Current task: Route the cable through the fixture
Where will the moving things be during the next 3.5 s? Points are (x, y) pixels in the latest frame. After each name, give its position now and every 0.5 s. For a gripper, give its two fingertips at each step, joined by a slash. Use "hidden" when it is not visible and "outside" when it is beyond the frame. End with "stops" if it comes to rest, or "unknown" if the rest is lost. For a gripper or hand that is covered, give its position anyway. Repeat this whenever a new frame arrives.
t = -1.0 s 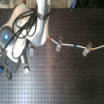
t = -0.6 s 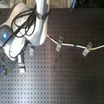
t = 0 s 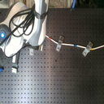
robot's right gripper: (26, 45)/(27, 45) (26, 48)/(26, 47) (26, 46)/(26, 46) (26, 44)/(27, 44) (27, 39)/(27, 39) (26, 41)/(26, 41) (27, 41)/(28, 41) (25, 38)/(26, 37)

